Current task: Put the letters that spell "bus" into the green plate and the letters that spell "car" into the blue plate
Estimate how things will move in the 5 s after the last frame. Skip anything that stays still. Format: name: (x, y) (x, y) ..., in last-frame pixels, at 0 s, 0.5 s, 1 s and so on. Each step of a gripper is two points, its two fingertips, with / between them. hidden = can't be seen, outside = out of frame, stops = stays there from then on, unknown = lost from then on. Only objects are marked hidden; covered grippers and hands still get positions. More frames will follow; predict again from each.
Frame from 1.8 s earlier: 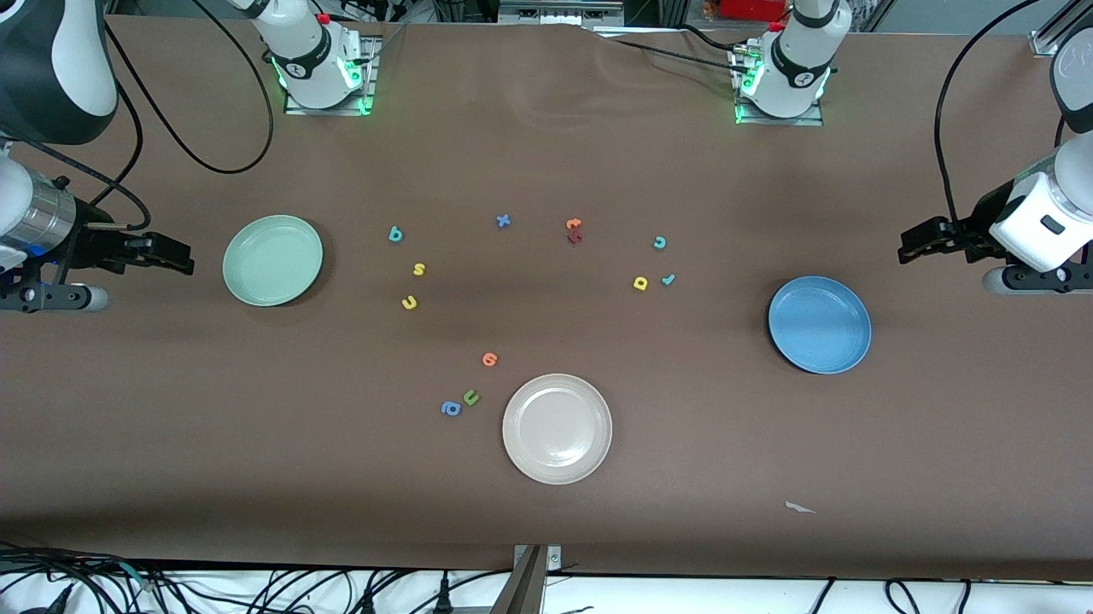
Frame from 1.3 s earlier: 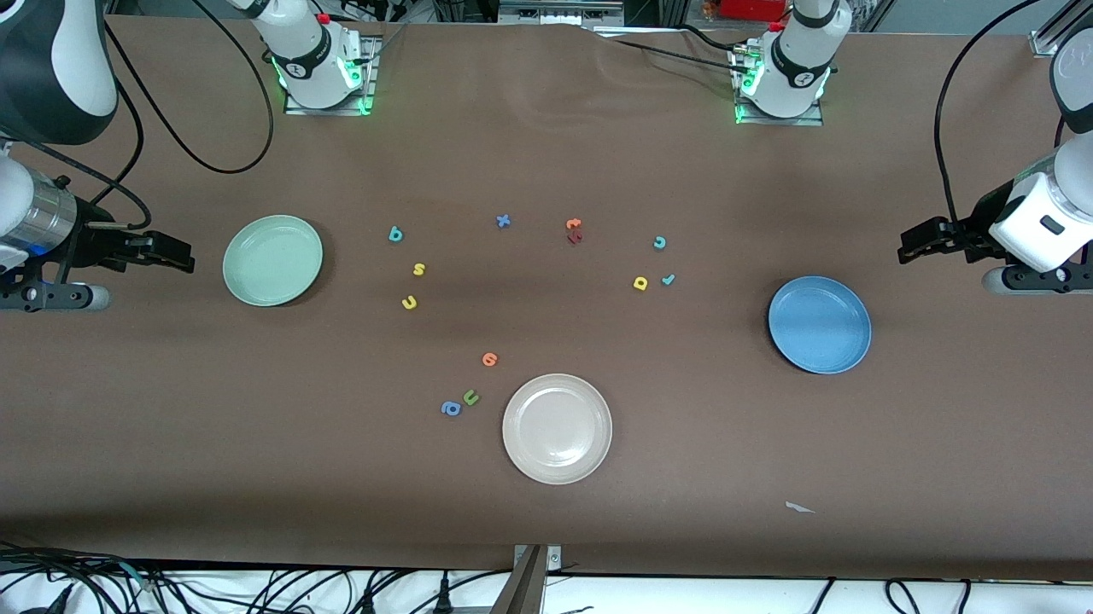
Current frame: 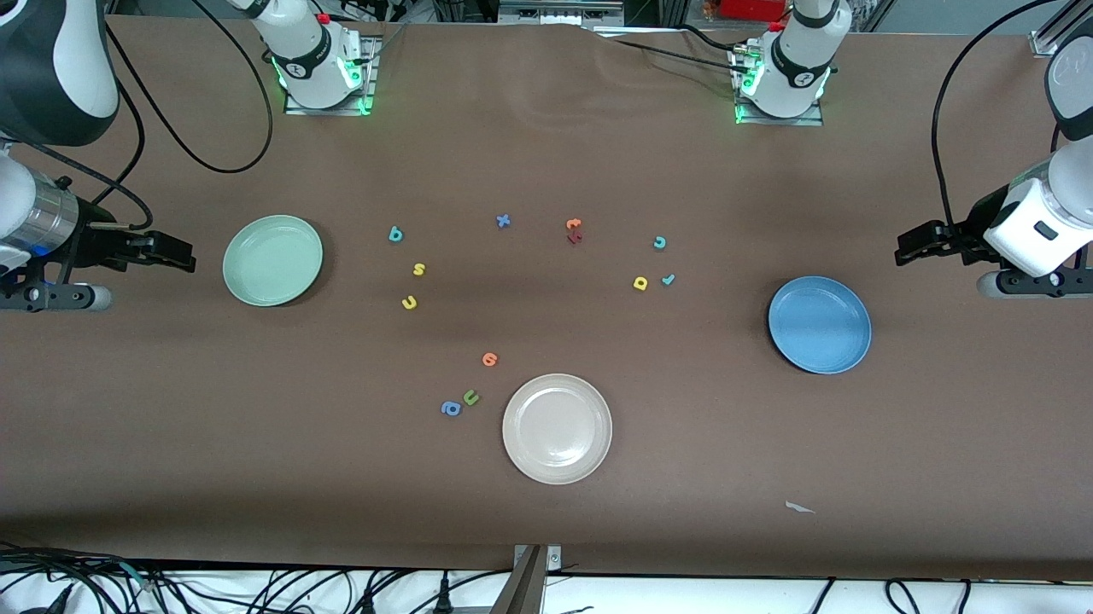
robot's right gripper: (129, 266)/(191, 266) (130, 266)/(191, 266) (130, 266)/(192, 266) (130, 266)/(192, 266) (130, 266)/(192, 266) (130, 266)/(192, 266) (130, 266)/(192, 266) (134, 265)/(195, 266) (169, 261)/(230, 266) (235, 248)/(294, 257) (283, 244)/(336, 252)

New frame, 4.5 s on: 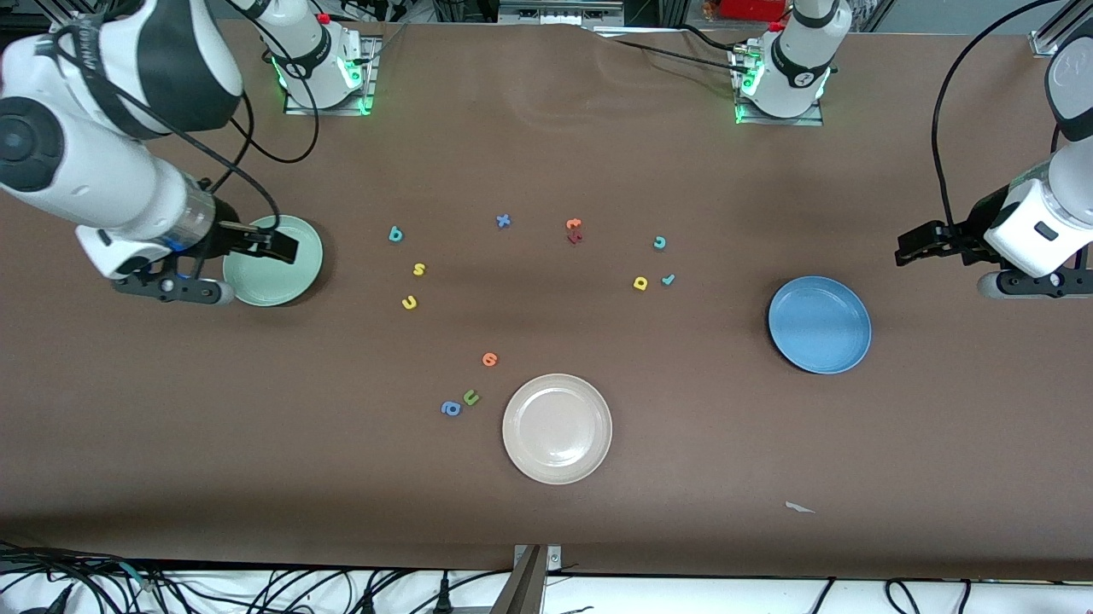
teal letter b: (394, 234) (394, 234) (394, 234) (394, 234) (394, 234) (394, 234) (394, 234) (394, 234) (394, 234) (389, 233) (360, 227)
robot's left gripper: (899, 259)/(960, 259) (893, 261)/(954, 261) (798, 293)/(852, 288) (697, 291)/(744, 284) (662, 261)/(706, 256) (651, 253)/(693, 250) (637, 245)/(678, 242) (640, 244)/(680, 241) (645, 244)/(674, 241) (651, 245)/(664, 243) (652, 244)/(663, 243)
robot's right gripper: (232, 249)/(291, 257) (280, 244)/(334, 252) (325, 232)/(372, 240) (334, 227)/(378, 235) (367, 227)/(408, 237) (371, 224)/(410, 233) (380, 225)/(406, 231) (381, 226)/(405, 231) (384, 228)/(407, 233) (391, 230)/(402, 233) (356, 219)/(368, 223)

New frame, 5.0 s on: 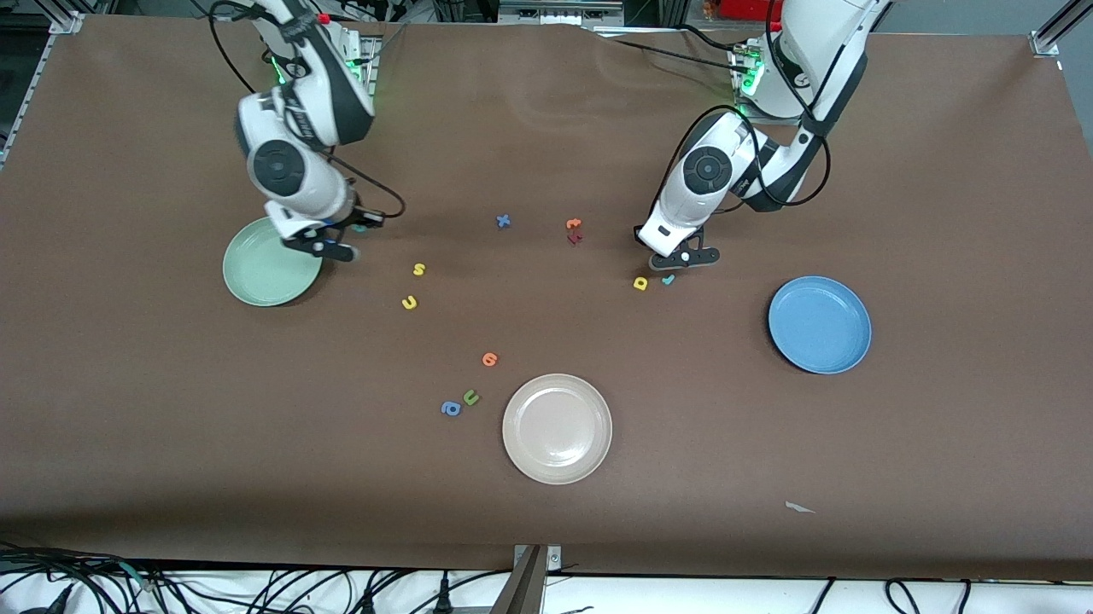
teal letter b: (362, 227) (290, 241) (261, 253) (261, 258) hidden hidden (261, 258) stops
robot's left gripper: (652, 244)/(663, 243) (680, 255)/(692, 254) (757, 282)/(770, 283) (818, 298)/(833, 299) (789, 300)/(833, 302) (697, 295)/(739, 291) (659, 275)/(699, 268) (656, 276)/(696, 268) (653, 276)/(688, 268) (655, 279)/(682, 273) (657, 279)/(676, 274)
robot's right gripper: (358, 220)/(370, 223) (277, 233)/(289, 234) (253, 251)/(265, 251) (239, 250)/(273, 251) (287, 240)/(332, 247) (369, 239)/(411, 253) (391, 254)/(428, 268) (405, 255)/(439, 267) stops

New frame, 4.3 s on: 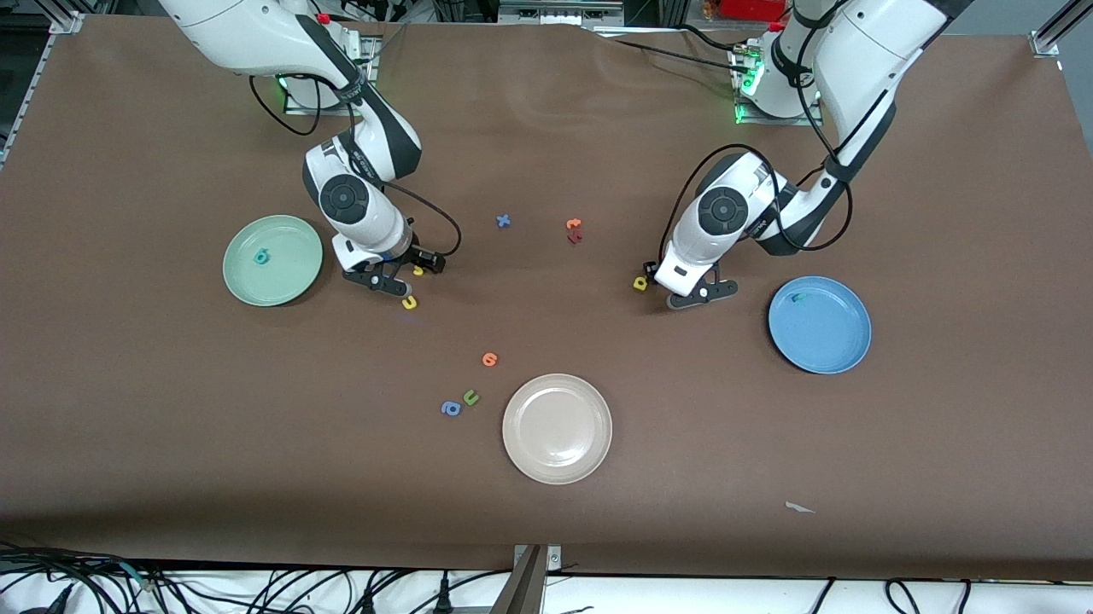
yellow letter s: (418, 269) (418, 269) (417, 269) (405, 267) (352, 255) (298, 242) hidden hidden hidden hidden (275, 239)
robot's left gripper: (654, 278)/(683, 271) (656, 279)/(678, 274) (658, 279)/(673, 275) (658, 278)/(671, 275) (676, 280)/(689, 276) (743, 286)/(758, 284) (805, 300)/(821, 301) (766, 311)/(810, 311) (669, 310)/(712, 299) (632, 293)/(670, 277) (625, 287)/(659, 271)
robot's right gripper: (403, 258)/(435, 268) (406, 261)/(435, 270) (413, 266)/(429, 271) (409, 266)/(418, 269) (329, 247)/(339, 251) (265, 228)/(276, 230) (258, 223)/(276, 225) (256, 243)/(301, 248) (300, 259)/(345, 269) (358, 281)/(395, 303) (385, 289)/(418, 313)

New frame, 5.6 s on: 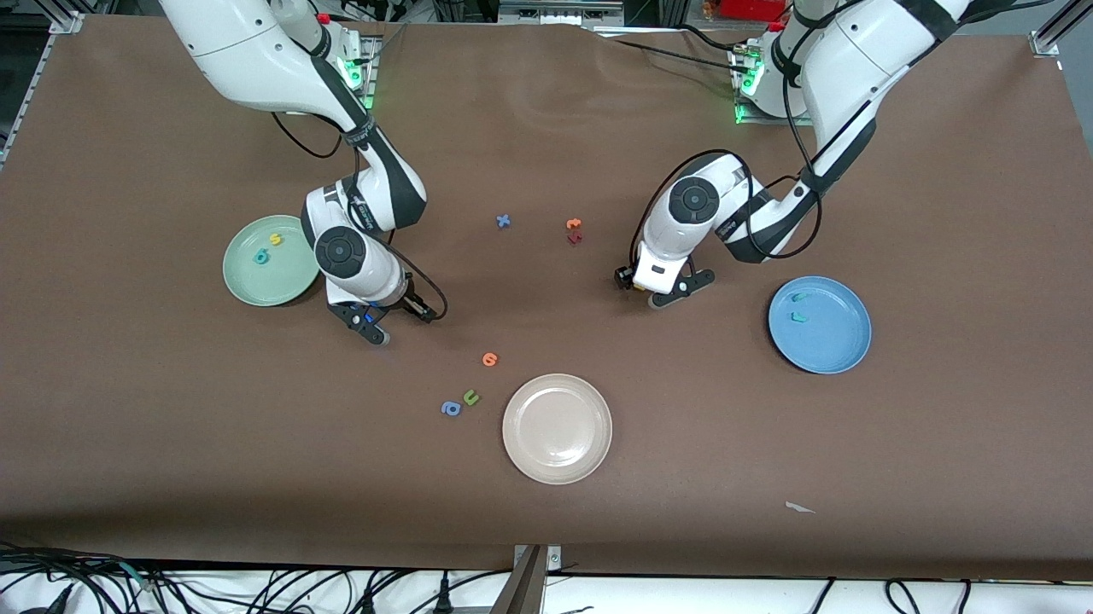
robot's left gripper: (625, 283)/(651, 271) (628, 285)/(647, 276) (629, 284)/(642, 278) (630, 285)/(643, 279) (676, 303)/(690, 297) (764, 306)/(780, 303) (794, 307)/(825, 306) (804, 320)/(854, 316) (827, 319)/(878, 312) (869, 304)/(921, 301) (921, 267)/(984, 266)
robot's right gripper: (401, 293)/(426, 313) (410, 303)/(420, 310) (372, 274)/(383, 280) (285, 250)/(298, 255) (287, 245)/(299, 249) (260, 237)/(301, 251) (201, 225)/(255, 242) (160, 232)/(221, 237) (134, 236)/(199, 240) (119, 228)/(188, 231) (138, 222)/(206, 223)

